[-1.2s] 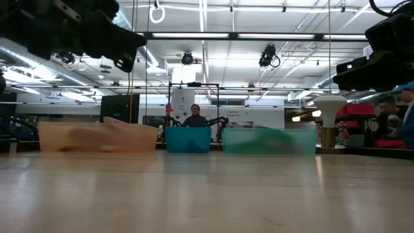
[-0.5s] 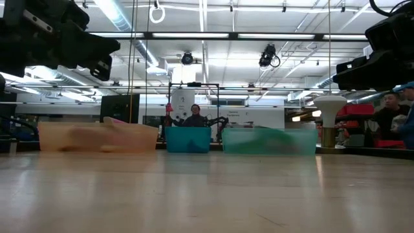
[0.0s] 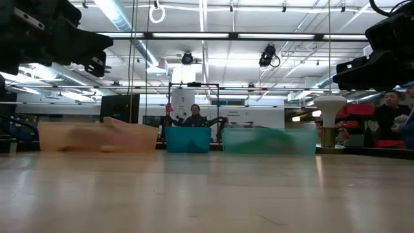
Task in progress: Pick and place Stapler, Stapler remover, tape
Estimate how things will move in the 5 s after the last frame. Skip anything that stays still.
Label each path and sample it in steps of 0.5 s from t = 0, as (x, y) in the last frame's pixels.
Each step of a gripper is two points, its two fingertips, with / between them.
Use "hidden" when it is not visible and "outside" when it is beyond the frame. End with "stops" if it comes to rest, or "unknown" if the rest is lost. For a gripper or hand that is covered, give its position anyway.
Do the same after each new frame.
robot's left gripper: (109, 39)/(109, 39) (99, 49)/(99, 49) (97, 53)/(97, 53) (95, 48)/(95, 48) (97, 50)/(95, 48) (98, 45)/(96, 44) stops
robot's right gripper: (337, 79)/(335, 80) (337, 80)/(335, 80) (337, 80)/(335, 80) (337, 80)/(335, 80) (337, 80)/(335, 80) (337, 80)/(335, 80) (337, 80)/(335, 80) (338, 71)/(336, 72) (335, 61)/(333, 62) (332, 55)/(331, 56) (332, 55)/(331, 56)

